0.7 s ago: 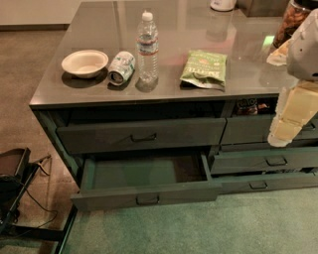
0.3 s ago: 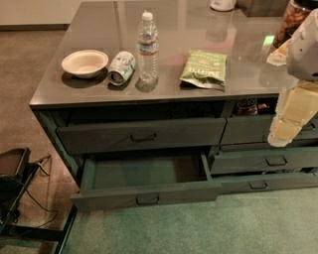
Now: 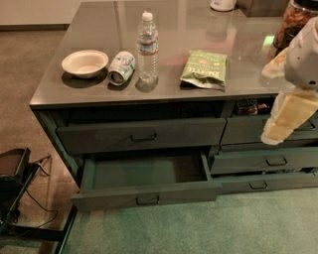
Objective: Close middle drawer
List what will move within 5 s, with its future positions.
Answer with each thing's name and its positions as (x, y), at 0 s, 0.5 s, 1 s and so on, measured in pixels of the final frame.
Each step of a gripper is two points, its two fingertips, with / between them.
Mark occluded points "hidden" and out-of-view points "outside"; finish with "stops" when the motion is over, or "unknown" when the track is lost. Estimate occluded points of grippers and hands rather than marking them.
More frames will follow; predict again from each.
robot gripper: (268, 142)/(263, 73) (238, 148)/(237, 123) (216, 170)/(216, 166) (207, 191)/(207, 188) (203, 205)/(202, 202) (199, 215)/(199, 212) (195, 221)/(195, 218) (191, 226)/(191, 223) (188, 224)/(188, 221) (185, 218)/(184, 215) (181, 210)/(181, 207)

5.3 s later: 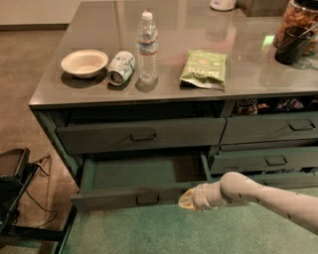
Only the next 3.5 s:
dark gray drawer with black handle: (146, 181) (146, 180) (146, 178) (145, 174) (145, 171) (144, 166) stops
robot gripper: (179, 205)/(179, 202) (179, 201)/(179, 198) (177, 195)/(177, 192) (174, 190)/(174, 186) (171, 184)/(171, 181) (171, 174)/(170, 171) (170, 171)/(170, 168) (172, 179)/(172, 176)

